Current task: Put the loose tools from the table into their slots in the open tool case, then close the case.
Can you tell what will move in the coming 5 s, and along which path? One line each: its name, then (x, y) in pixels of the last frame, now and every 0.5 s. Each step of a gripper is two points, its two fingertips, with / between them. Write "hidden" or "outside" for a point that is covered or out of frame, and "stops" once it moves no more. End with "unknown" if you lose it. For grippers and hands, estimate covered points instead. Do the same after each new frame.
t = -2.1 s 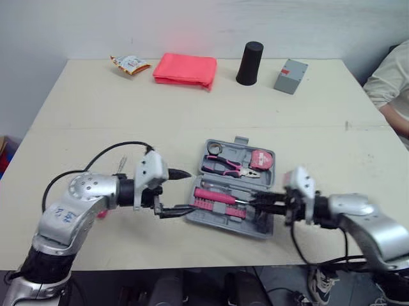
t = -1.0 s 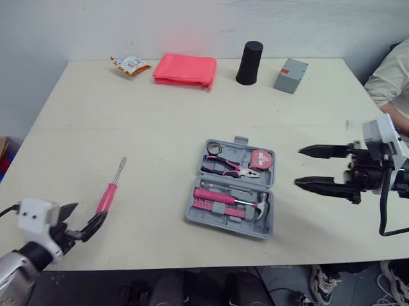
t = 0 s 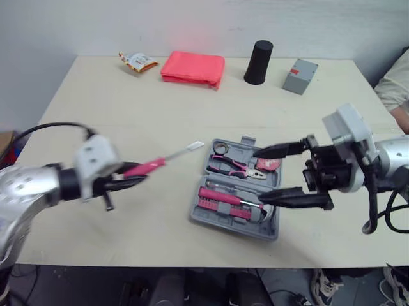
pink-handled screwdriver: (161, 162) (231, 215) (233, 220) (233, 221) (233, 221) (233, 221) (234, 222) (233, 221) (228, 222) (232, 228) (235, 230)
left gripper: (143, 164)/(148, 177) (208, 207)/(210, 216) (213, 211)/(213, 221) (220, 196)/(220, 222) (230, 209)/(230, 213) (230, 216)/(229, 221) (224, 203)/(223, 206) (196, 172)/(196, 174) (206, 173)/(205, 175) (203, 181)/(203, 184) (204, 181)/(203, 184)
right gripper: (252, 154)/(258, 198) (272, 195)/(275, 234) (275, 198)/(276, 235) (274, 196)/(275, 234) (274, 196)/(273, 233) (277, 194)/(275, 229) (284, 196)/(280, 224) (289, 191)/(285, 199) (273, 192)/(275, 197) (271, 191)/(273, 194) (271, 187)/(273, 191)

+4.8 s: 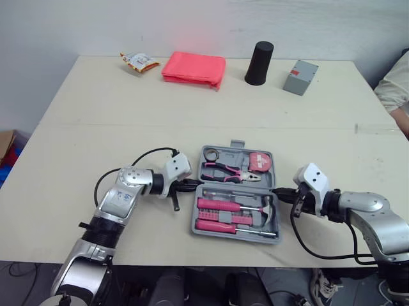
pink-handled screwdriver: (235, 229) (235, 230) (236, 231) (237, 229) (238, 216) (239, 202) (238, 199) hidden hidden hidden hidden
grey tool case: (236, 194) (237, 195) (237, 195) (238, 193) (240, 182) (241, 170) (242, 176) (242, 185) (243, 185) (247, 178) (254, 182)
left gripper: (204, 182)/(203, 186) (204, 178)/(203, 181) (205, 174)/(204, 177) (205, 169)/(204, 171) (203, 161)/(203, 163) (202, 152)/(202, 155) (185, 160)/(192, 168) (161, 169)/(172, 183) (190, 150)/(190, 153) (208, 167)/(206, 171) (231, 166)/(231, 168)
right gripper: (272, 190)/(274, 193) (269, 184)/(271, 187) (267, 177)/(268, 180) (266, 170)/(267, 173) (271, 161)/(271, 164) (275, 152)/(275, 155) (284, 162)/(280, 172) (286, 203)/(282, 219) (265, 219)/(265, 222) (268, 194)/(268, 197) (282, 205)/(282, 208)

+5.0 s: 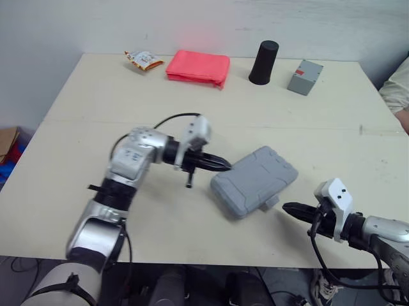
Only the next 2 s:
grey tool case: (254, 182) (250, 182) (246, 182) (241, 182) (242, 182)
left gripper: (231, 166)/(231, 168) (252, 176)/(251, 179) (253, 178)/(252, 181) (245, 177)/(245, 181) (239, 177)/(238, 186)
right gripper: (282, 205)/(282, 208) (269, 205)/(269, 208) (259, 203)/(259, 206) (255, 199)/(254, 203) (265, 195)/(258, 207)

